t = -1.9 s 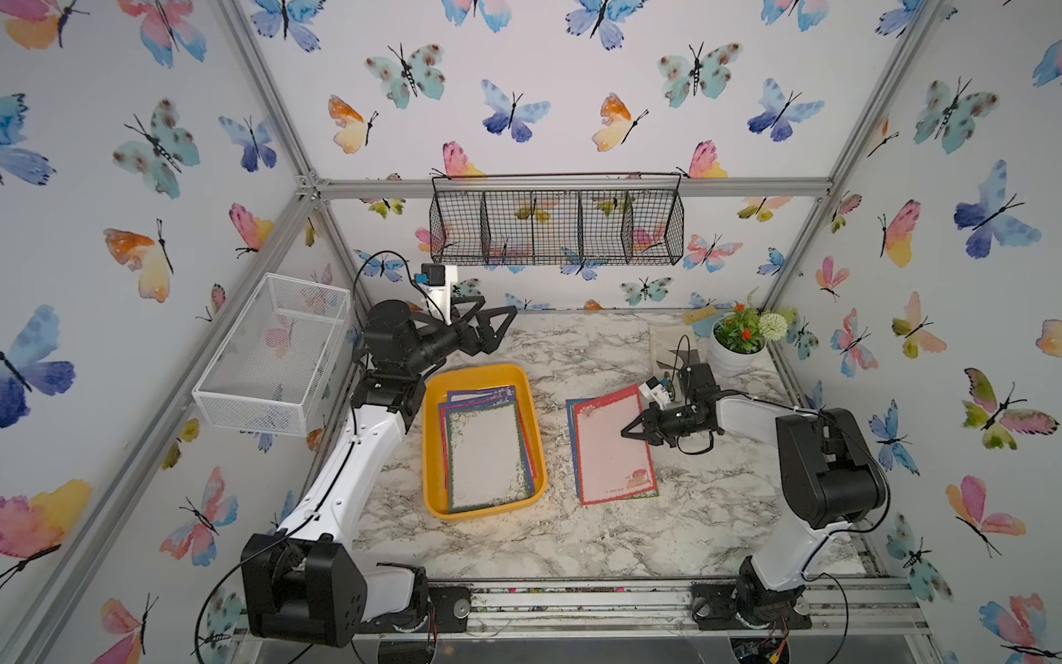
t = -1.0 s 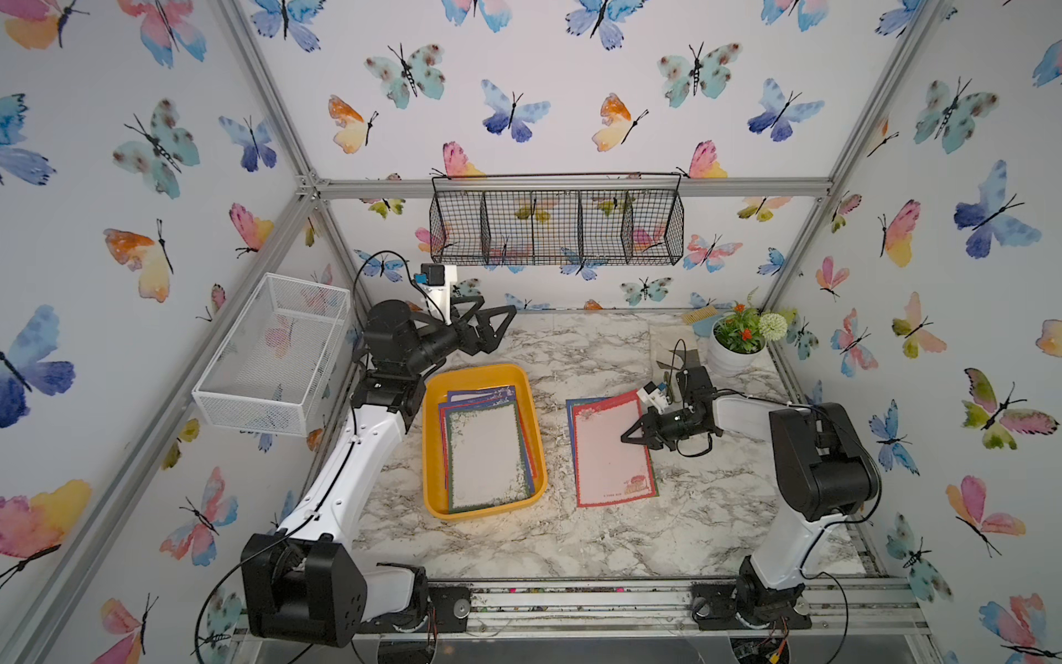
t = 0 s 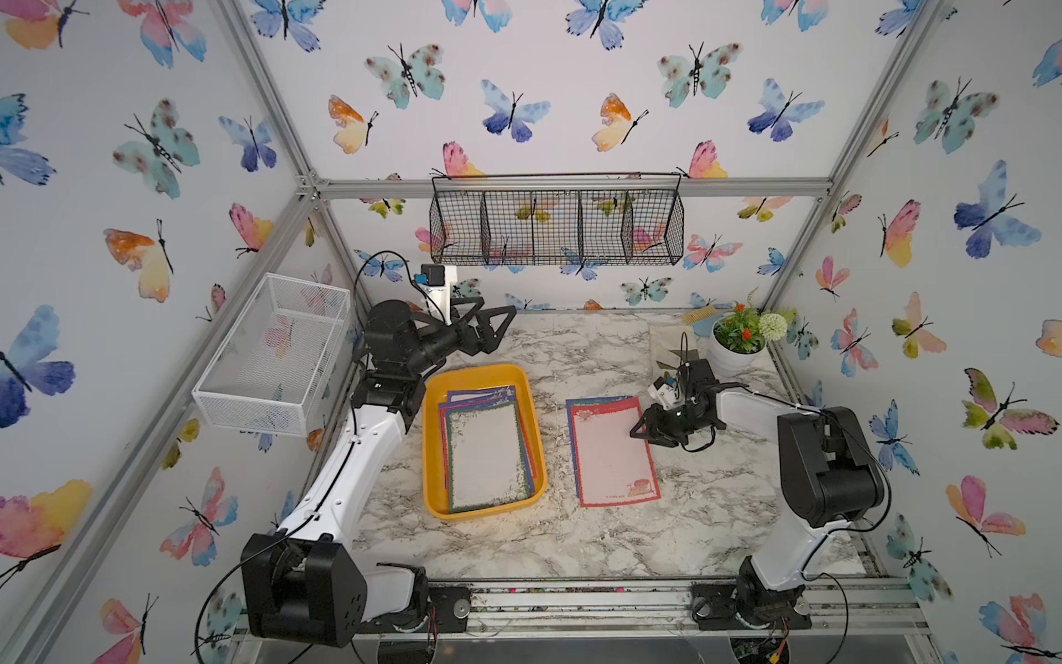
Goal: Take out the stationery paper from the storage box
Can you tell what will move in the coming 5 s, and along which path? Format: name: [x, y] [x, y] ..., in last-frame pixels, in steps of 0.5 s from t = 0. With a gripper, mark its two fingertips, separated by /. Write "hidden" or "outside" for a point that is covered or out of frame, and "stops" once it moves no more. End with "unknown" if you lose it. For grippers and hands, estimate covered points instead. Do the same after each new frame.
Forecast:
robot's left gripper: [481, 299]/[511, 307] [479, 300]/[510, 308] [469, 294]/[503, 298] [457, 351]/[488, 347] [443, 414]/[464, 410] [443, 440]/[461, 436] [447, 449]/[463, 447] [451, 449]/[461, 448] [452, 452]/[463, 450] [456, 452]/[463, 450] [466, 443]/[469, 442]
robot's right gripper: [630, 431]/[640, 436] [646, 422]/[659, 426] [649, 413]/[662, 417] [626, 392]/[636, 394] [555, 420]/[565, 420] [538, 425]/[547, 424] stops

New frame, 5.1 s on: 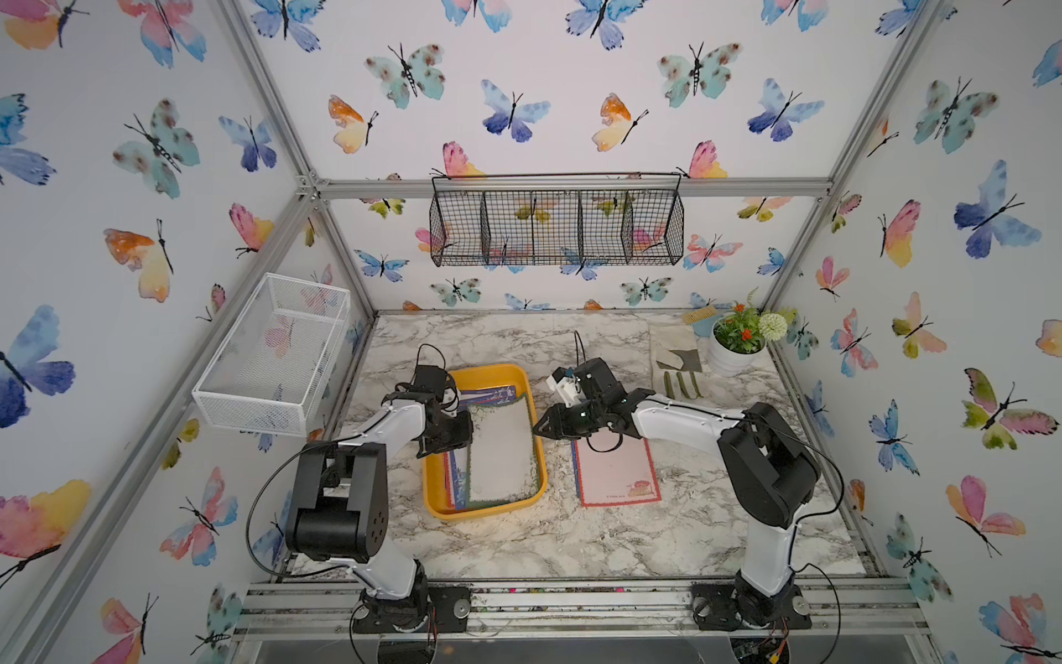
green-bordered stationery paper: [499, 453] [503, 451] [507, 450] [508, 450] [509, 450] [509, 449] [500, 430] [485, 392] [490, 357] [514, 326] [549, 310]
robot's left gripper: [468, 442]/[472, 441] [473, 441]/[477, 440] [480, 441]/[487, 438] [487, 437]/[493, 433] [489, 440]/[499, 435] [490, 441]/[494, 439] [485, 433]/[486, 433] [473, 390]/[473, 390] [467, 348]/[468, 348] [484, 317]/[485, 318] [507, 314]/[507, 314]
robot's right gripper: [531, 429]/[540, 429] [532, 432]/[539, 433] [532, 432]/[536, 433] [532, 433]/[536, 433] [530, 432]/[534, 432] [528, 431]/[534, 431] [530, 422]/[542, 422] [542, 409]/[555, 406] [551, 398]/[562, 390] [558, 370]/[570, 354] [599, 335]/[613, 314]

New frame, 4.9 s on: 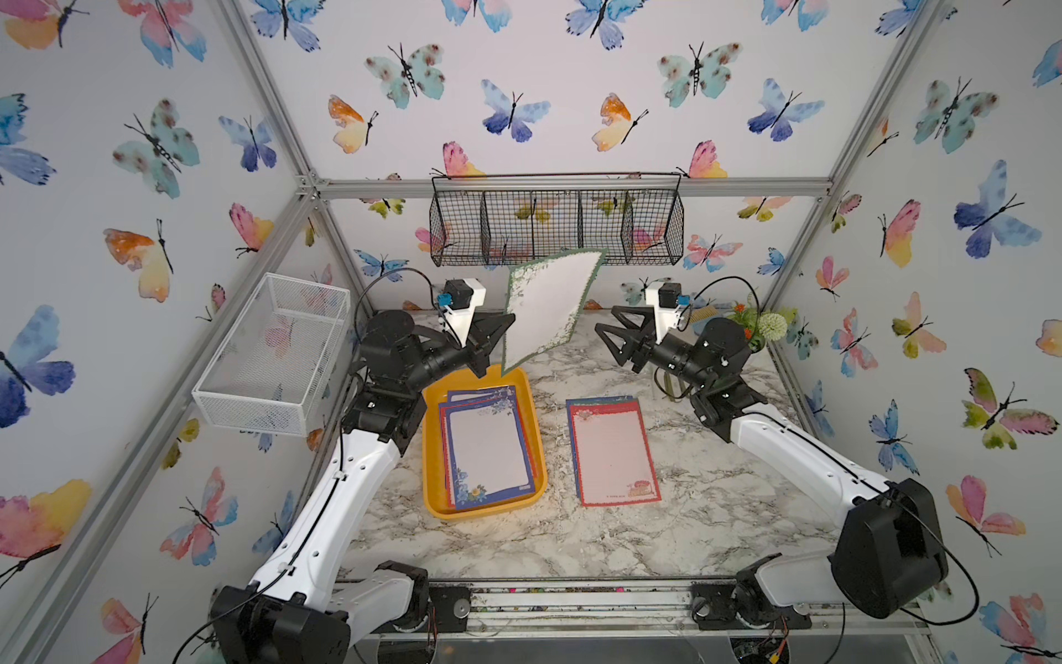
green-bordered stationery paper: [546, 307] [557, 318] [562, 328] [564, 326] [563, 323] [567, 335] [581, 375] [598, 421] [610, 437] [614, 450] [616, 452]
robot's left gripper: [509, 313]/[510, 313] [512, 317]/[512, 317] [516, 324]/[516, 325] [518, 326]/[518, 327] [518, 327]/[519, 330] [487, 298]/[517, 328] [478, 295]/[513, 322] stops
robot's right gripper: [600, 331]/[614, 313] [596, 343]/[608, 315] [598, 340]/[603, 318] [594, 337]/[596, 325] [594, 332]/[594, 331] [596, 338]/[596, 338] [605, 377]/[605, 377] [612, 414]/[612, 414] [624, 424]/[624, 424] [628, 438]/[628, 438] [630, 438]/[630, 439]

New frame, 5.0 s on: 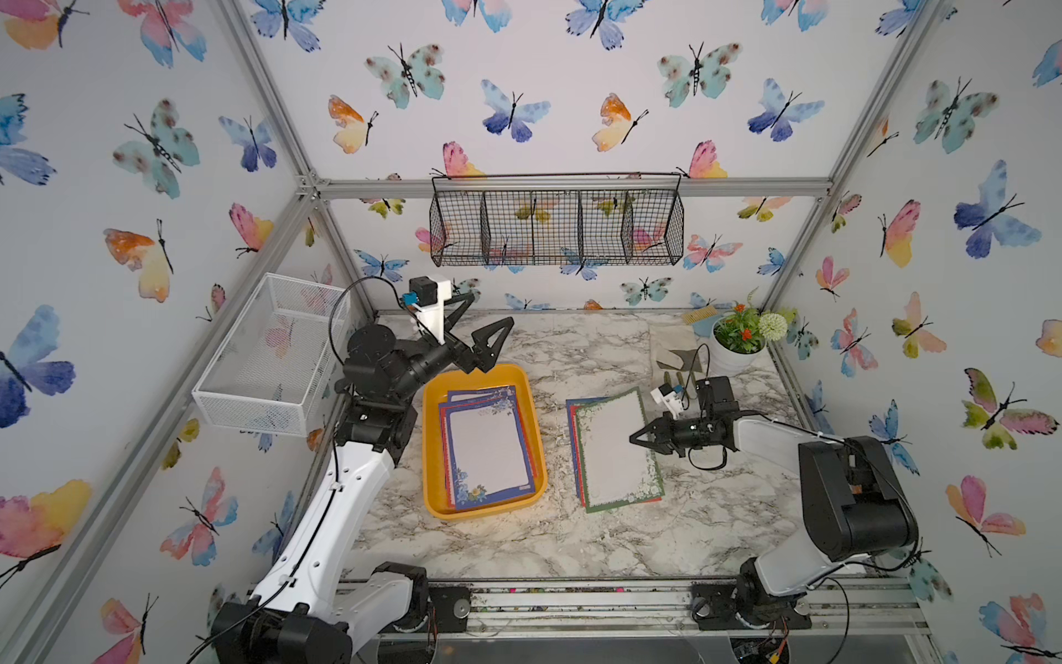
robot's left gripper: [473, 295]/[509, 318] [473, 296]/[509, 318] [471, 296]/[508, 317] [470, 296]/[508, 316] [469, 296]/[507, 316] [461, 295]/[501, 307] [450, 351]/[487, 351] [449, 407]/[479, 403] [445, 425]/[474, 422] [447, 439]/[475, 435] [450, 442]/[478, 438]
robot's right gripper: [630, 438]/[630, 439] [628, 439]/[628, 440] [628, 443]/[629, 444] [633, 441]/[643, 446] [652, 423]/[666, 427] [654, 423]/[667, 427] [641, 405]/[651, 408] [584, 414]/[596, 412] [542, 418]/[553, 415] [531, 425]/[541, 423] [530, 426]/[540, 423]

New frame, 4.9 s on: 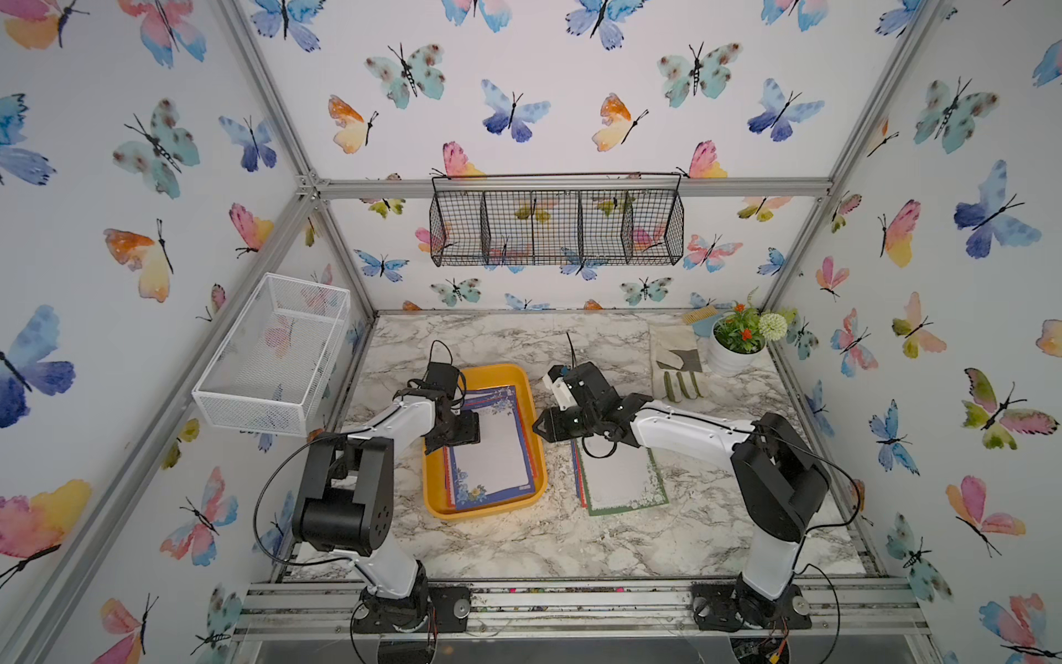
blue-bordered stationery paper: [488, 450] [488, 450] [488, 450] [490, 451] [496, 450] [500, 445] [501, 443] [496, 447] [498, 442] [495, 434] [493, 429]
robot's left gripper: [450, 441]/[478, 437] [449, 445]/[478, 440] [451, 445]/[478, 440] [453, 445]/[479, 440] [463, 442]/[487, 436] [471, 432]/[493, 427] [480, 426]/[498, 419] [488, 419]/[499, 415] [488, 414]/[490, 414] [483, 408]/[484, 408] [482, 399]/[483, 399]

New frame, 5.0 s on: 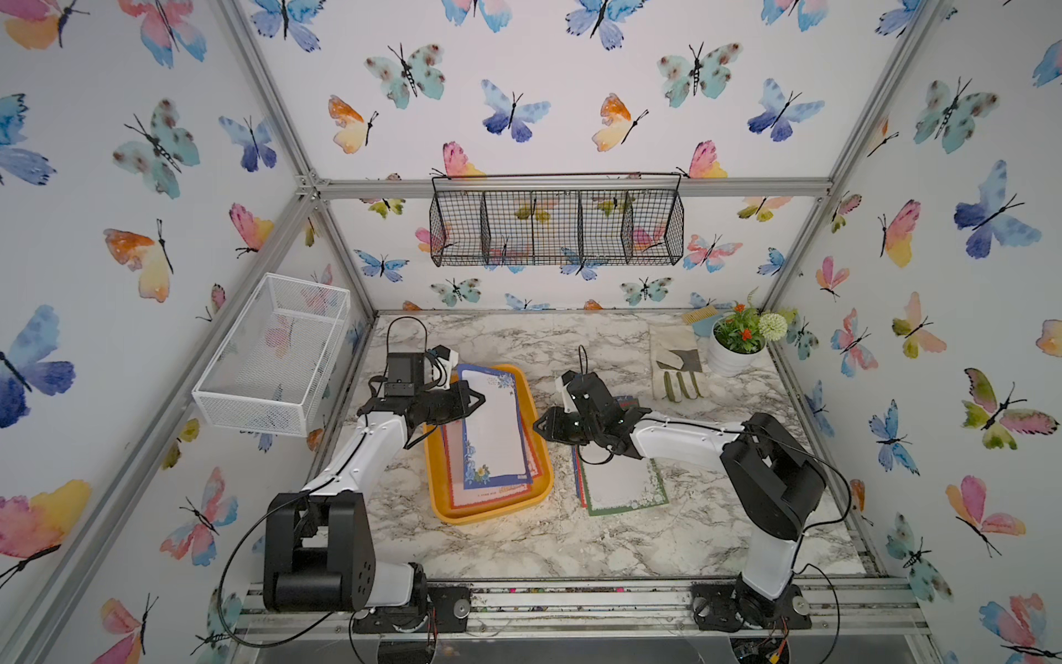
blue-bordered stationery paper: [493, 428] [484, 410] [491, 362] [531, 330] [540, 338] [541, 341] [535, 343] [536, 351] stops
robot's left gripper: [482, 398]/[483, 398] [480, 383]/[481, 383] [481, 340]/[481, 340] [524, 305]/[524, 305] [536, 319]/[536, 319] [524, 317]/[524, 317] [520, 319]/[520, 319] [518, 324]/[518, 324] stops
robot's right gripper: [531, 424]/[539, 426] [537, 406]/[553, 408] [560, 374]/[578, 371] [603, 361]/[638, 348] [590, 373]/[622, 346] [599, 350]/[628, 323] [584, 350]/[600, 320] [576, 359]/[579, 333] [578, 360]/[579, 339] [569, 355]/[570, 339] [564, 352]/[563, 344]

